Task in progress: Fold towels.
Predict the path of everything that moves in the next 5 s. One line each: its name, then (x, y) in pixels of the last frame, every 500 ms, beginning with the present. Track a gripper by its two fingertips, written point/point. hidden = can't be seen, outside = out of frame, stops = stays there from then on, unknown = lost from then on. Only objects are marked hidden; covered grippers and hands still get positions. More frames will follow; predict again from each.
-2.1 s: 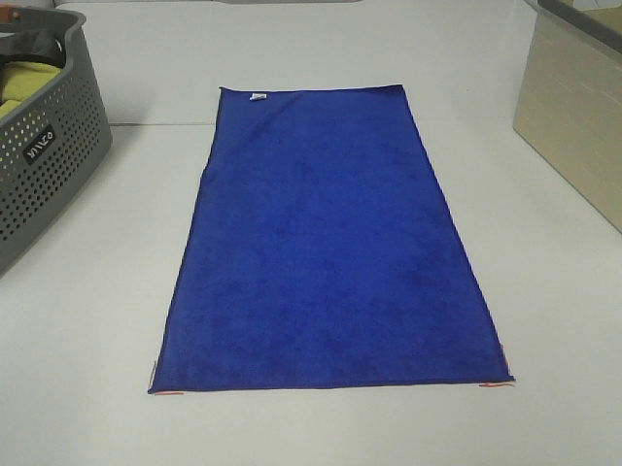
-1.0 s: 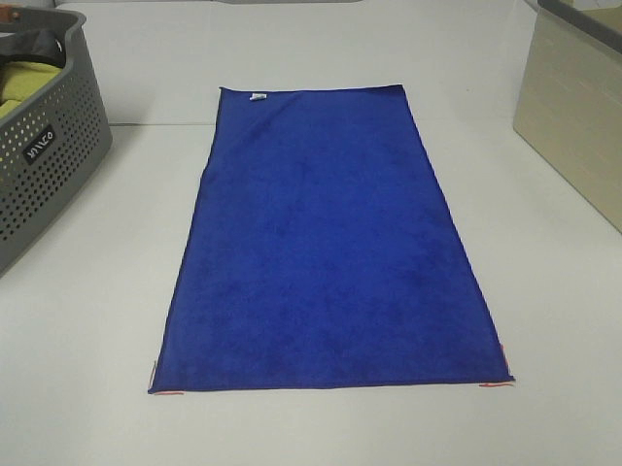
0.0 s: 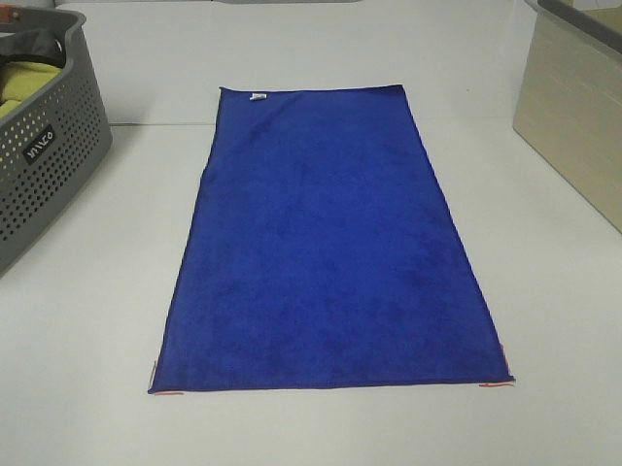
blue towel: (324, 247) (324, 247) (324, 247) (324, 247) (324, 247) (324, 247) (324, 247) (324, 247) (324, 247) (325, 251) (329, 259)
left gripper: outside outside outside outside outside outside (105, 287)/(52, 312) (168, 321)/(121, 343) (205, 330)/(167, 346) (205, 336)/(182, 349) (177, 353)/(166, 364)
right gripper: outside outside outside outside outside outside (536, 300)/(606, 313) (467, 325)/(523, 343) (444, 327)/(484, 344) (458, 339)/(483, 350) (492, 360)/(504, 370)

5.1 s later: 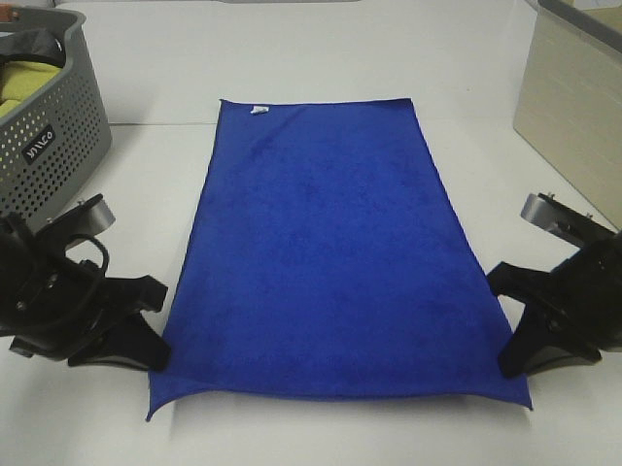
blue towel: (330, 261) (330, 272) (333, 216) (328, 186) (324, 166) (325, 173) (325, 177) stops
left gripper: (169, 357)/(161, 368) (154, 358)/(147, 372) (199, 199)/(194, 208) (211, 130)/(207, 138) (218, 95)/(214, 103) (225, 107)/(208, 117) (239, 120)/(198, 137) (239, 161)/(196, 178) (228, 185)/(181, 200) (243, 195)/(197, 206) (244, 204)/(218, 208)
right gripper: (502, 366)/(509, 375) (511, 365)/(517, 376) (476, 202)/(482, 210) (448, 137)/(454, 144) (424, 108)/(430, 113) (415, 116)/(434, 123) (413, 129)/(457, 142) (432, 151)/(480, 167) (434, 179)/(483, 198) (419, 190)/(463, 204) (422, 198)/(443, 203)

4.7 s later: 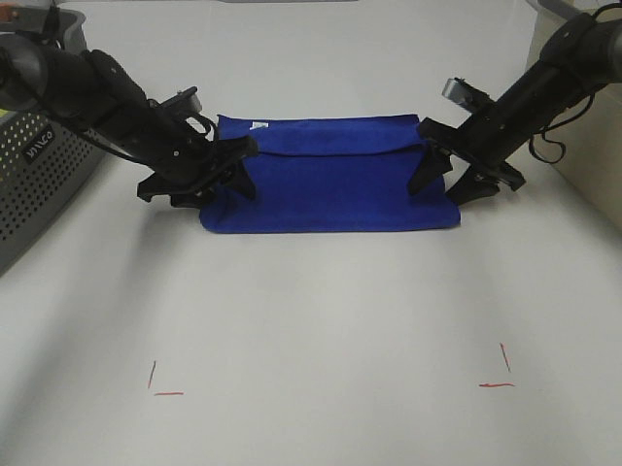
blue towel: (327, 177) (329, 182) (336, 225) (336, 206) (326, 184) (318, 175) (318, 177) (318, 178) (318, 179) (318, 180) (304, 179)
left gripper: (254, 196)/(209, 204) (236, 212)/(225, 214) (228, 254)/(220, 254) (234, 207)/(225, 208) (226, 166)/(219, 167) (225, 149)/(212, 155) (227, 149)/(199, 161) (230, 149)/(185, 168) (239, 161)/(189, 180) (245, 166)/(206, 177) (216, 162)/(208, 164)
right gripper: (410, 191)/(450, 201) (432, 207)/(440, 208) (453, 260)/(461, 261) (451, 206)/(458, 207) (438, 168)/(445, 170) (428, 161)/(440, 165) (428, 158)/(456, 167) (428, 154)/(472, 170) stops

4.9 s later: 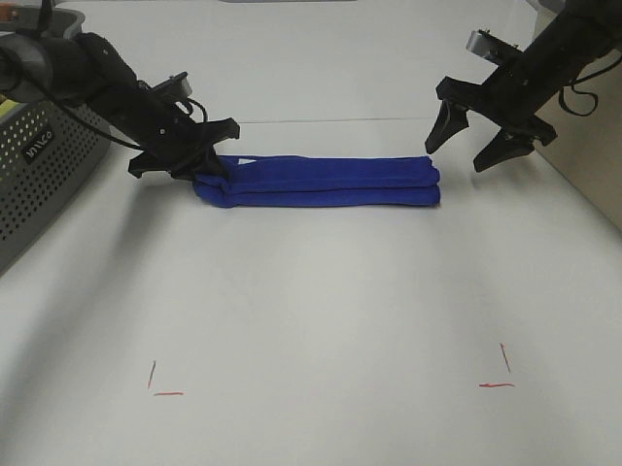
blue towel: (317, 182) (275, 173) (316, 172) (323, 175) (328, 178) (328, 178) (330, 178) stops
left gripper: (228, 176)/(220, 179) (194, 126)/(186, 127) (317, 121)/(309, 121) (357, 113)/(334, 128) (384, 94)/(347, 121) (323, 36)/(287, 60) (278, 1)/(243, 25) (267, 1)/(233, 24) (245, 0)/(213, 14) outside outside
right gripper: (428, 150)/(476, 169) (427, 152)/(475, 170) (427, 152)/(475, 172) (422, 150)/(470, 171) (414, 138)/(459, 163) (351, 120)/(390, 150) (308, 127)/(342, 159) (334, 138)/(369, 167) (363, 109)/(404, 136) (434, 57)/(494, 76) (509, 30)/(584, 47)

